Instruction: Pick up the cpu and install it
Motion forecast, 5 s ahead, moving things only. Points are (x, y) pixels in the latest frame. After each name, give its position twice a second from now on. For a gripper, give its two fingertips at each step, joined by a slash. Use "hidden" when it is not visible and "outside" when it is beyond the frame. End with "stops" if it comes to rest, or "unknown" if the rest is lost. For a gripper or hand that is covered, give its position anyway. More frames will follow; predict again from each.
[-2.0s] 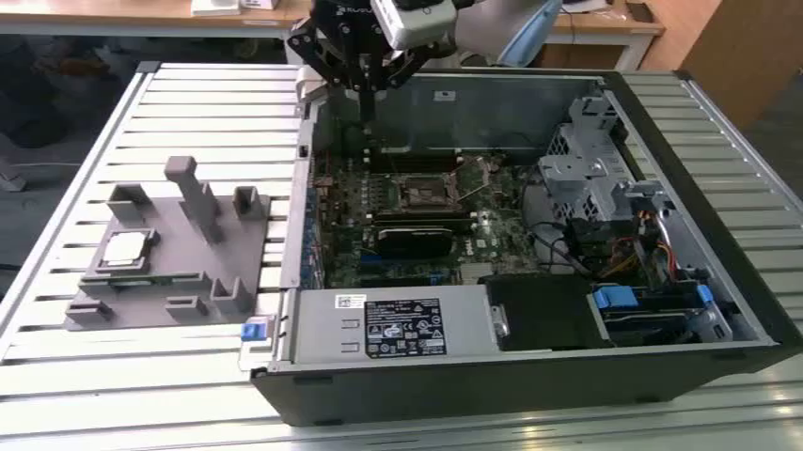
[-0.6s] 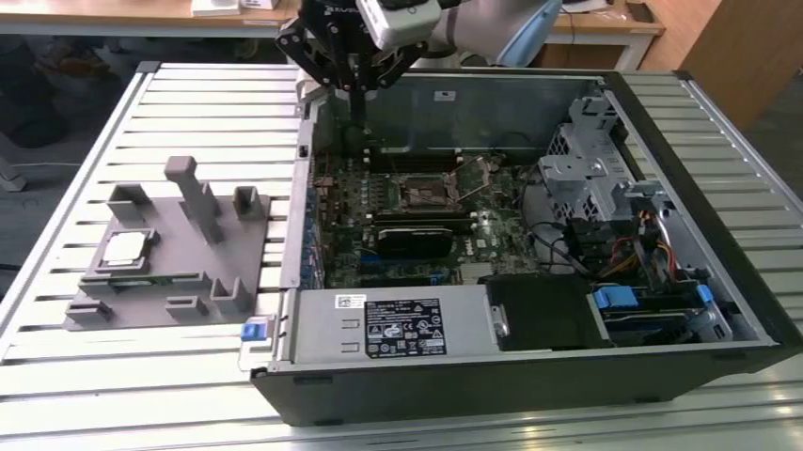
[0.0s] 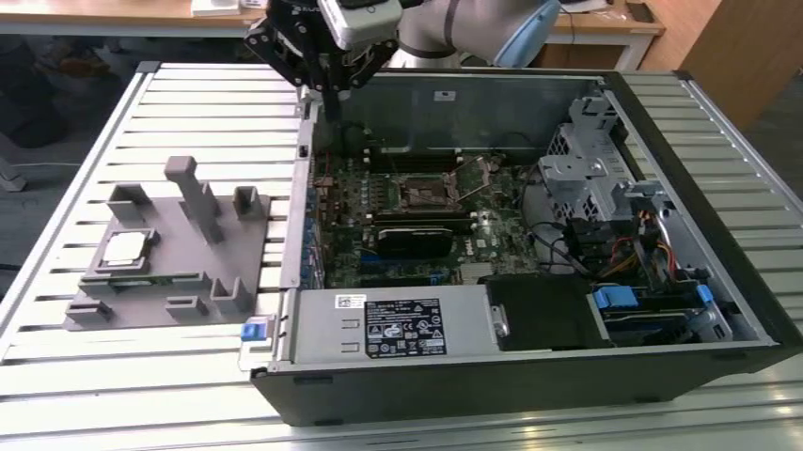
gripper: (338, 123)/(338, 123) (317, 123)/(316, 123) (295, 124)/(294, 124) (279, 124)/(278, 124) (264, 125)/(264, 125) (251, 125)/(250, 125) (239, 126)/(238, 126) (219, 127)/(219, 127) (199, 129)/(198, 129) (187, 130)/(187, 130) (175, 131)/(174, 131)

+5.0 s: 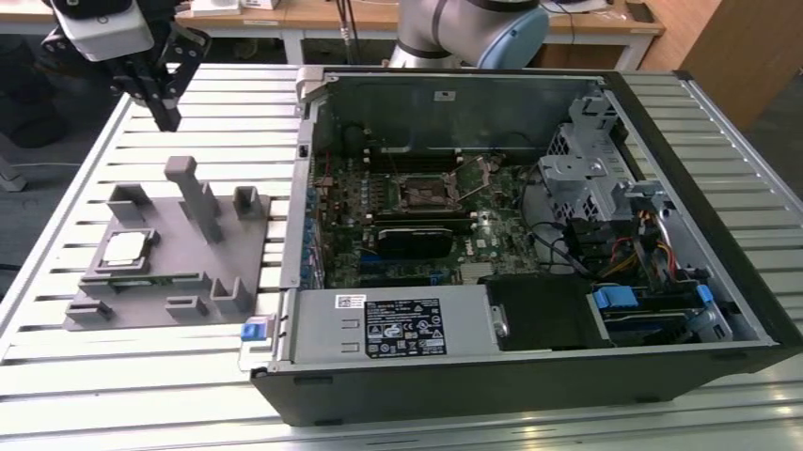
gripper: (175, 131)/(174, 131) (164, 132)/(163, 132) (156, 133)/(156, 133) (149, 134)/(149, 134) (142, 135)/(141, 135) (135, 136)/(134, 136) (129, 137)/(128, 137) (121, 138)/(120, 138) (113, 141)/(113, 141) (106, 146)/(105, 146) (95, 149)/(94, 149)

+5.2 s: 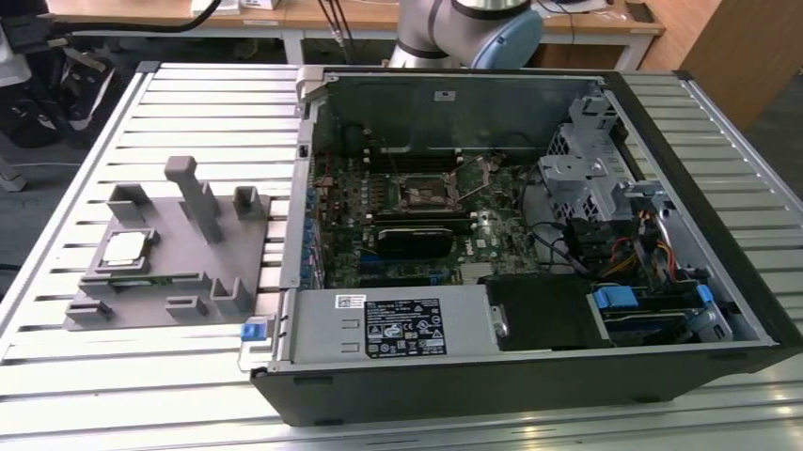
gripper: (89, 150)/(89, 150) (74, 151)/(74, 151) (62, 153)/(61, 153) (57, 154)/(56, 154) (53, 167)/(52, 167) (55, 169)/(54, 169) (56, 171)/(55, 171) (58, 173)/(57, 173) (59, 175)/(59, 175) stops

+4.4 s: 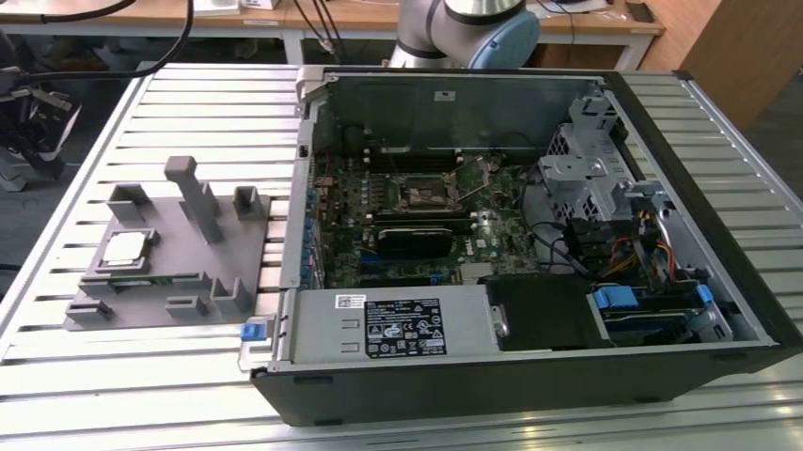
gripper: (61, 177)/(60, 177) (62, 179)/(62, 179) (63, 180)/(63, 180) (64, 181)/(64, 181) (66, 183)/(65, 183) (68, 186)/(67, 186) (69, 187)/(69, 187) (71, 189)/(70, 189) (72, 191)/(72, 191) stops

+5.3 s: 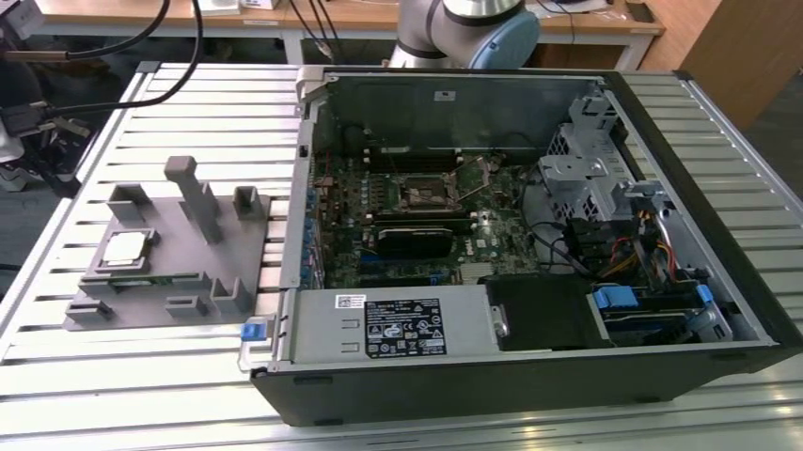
gripper: (76, 195)/(75, 195) (77, 197)/(77, 197) (79, 199)/(78, 199) (80, 200)/(80, 200) (83, 203)/(82, 203) (91, 208)/(82, 207) (105, 213)/(77, 212) (115, 217)/(72, 215) (118, 220)/(75, 218) (120, 223)/(77, 221) (122, 226)/(80, 223)

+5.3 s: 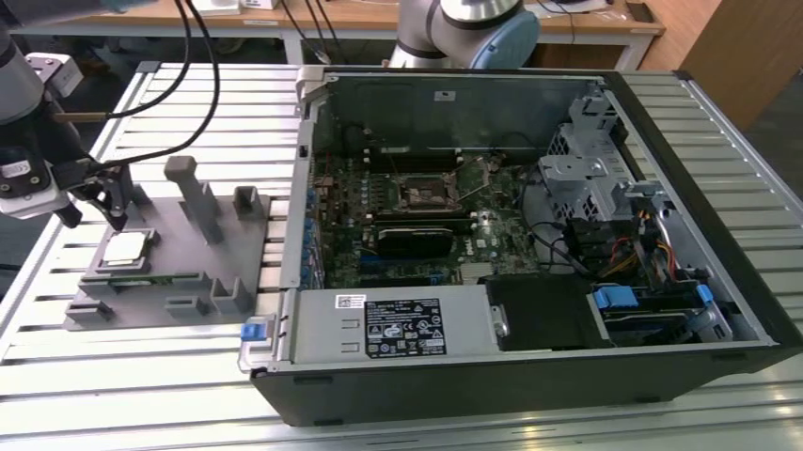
gripper: (123, 227)/(81, 225) (126, 231)/(85, 229) (130, 234)/(89, 232) (137, 236)/(87, 234) (140, 240)/(90, 238) (143, 243)/(94, 241) (145, 245)/(96, 244) (148, 247)/(99, 246) (149, 249)/(101, 248) stops

